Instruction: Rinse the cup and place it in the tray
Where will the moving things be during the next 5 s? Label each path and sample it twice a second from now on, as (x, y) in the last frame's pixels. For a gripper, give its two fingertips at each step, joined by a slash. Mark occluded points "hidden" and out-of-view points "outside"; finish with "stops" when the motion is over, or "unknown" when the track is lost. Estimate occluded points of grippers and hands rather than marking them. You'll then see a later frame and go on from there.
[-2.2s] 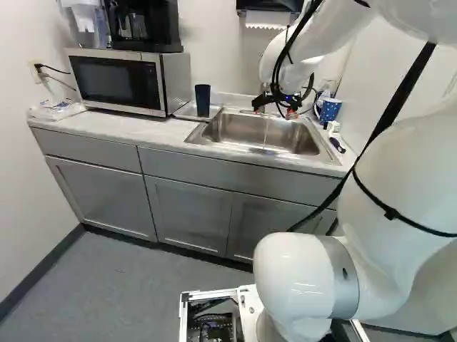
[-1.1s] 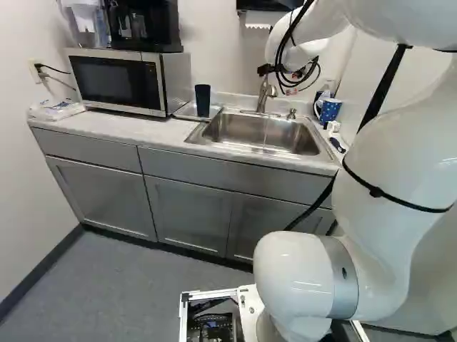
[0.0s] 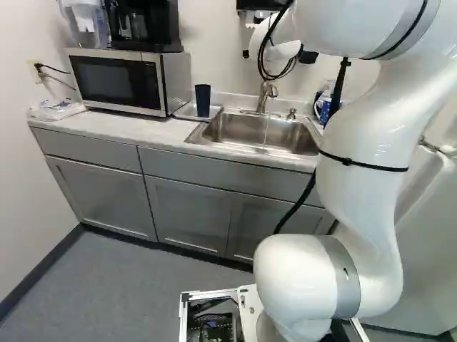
robot gripper: (248, 56)/(278, 58) (243, 59)/(272, 62) (242, 64)/(271, 67) (241, 68)/(270, 73) (242, 71)/(271, 76) (247, 73)/(277, 78) (255, 77)/(286, 83) (261, 95)/(294, 97) (262, 102)/(297, 102) (260, 91)/(294, 92) (258, 79)/(292, 83)

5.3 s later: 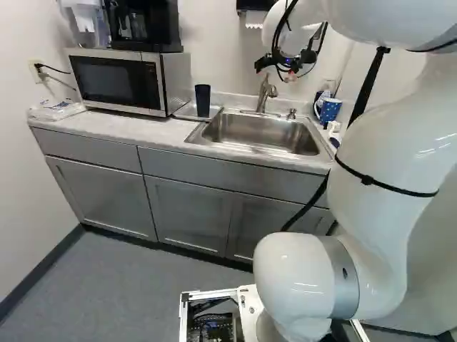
robot gripper: (257, 73)/(290, 77) (251, 66)/(282, 71) (242, 64)/(272, 69) (240, 66)/(268, 71) (240, 71)/(268, 76) (240, 71)/(269, 76) (240, 73)/(269, 77) (242, 74)/(272, 78) (248, 75)/(280, 80) (254, 77)/(287, 81) (260, 89)/(293, 92)

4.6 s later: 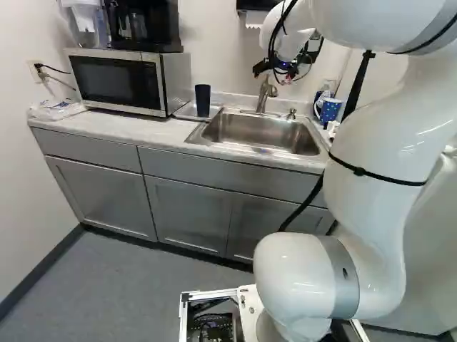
robot gripper: (256, 77)/(288, 81) (261, 93)/(295, 95) (264, 102)/(298, 103) stops

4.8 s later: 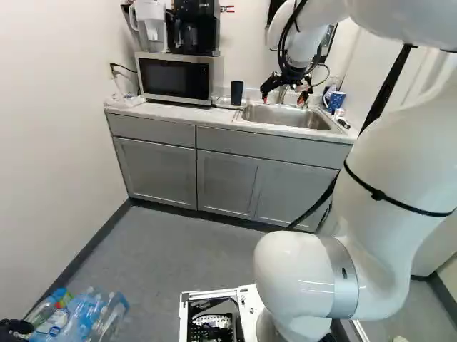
robot gripper: (265, 102)/(298, 103) (265, 103)/(298, 103) (263, 104)/(297, 105) (262, 106)/(295, 106) (258, 109)/(291, 110) (252, 115)/(284, 119) (246, 125)/(276, 130) (242, 135)/(270, 141) (239, 145)/(266, 150) (237, 151)/(264, 157) (236, 157)/(262, 164)

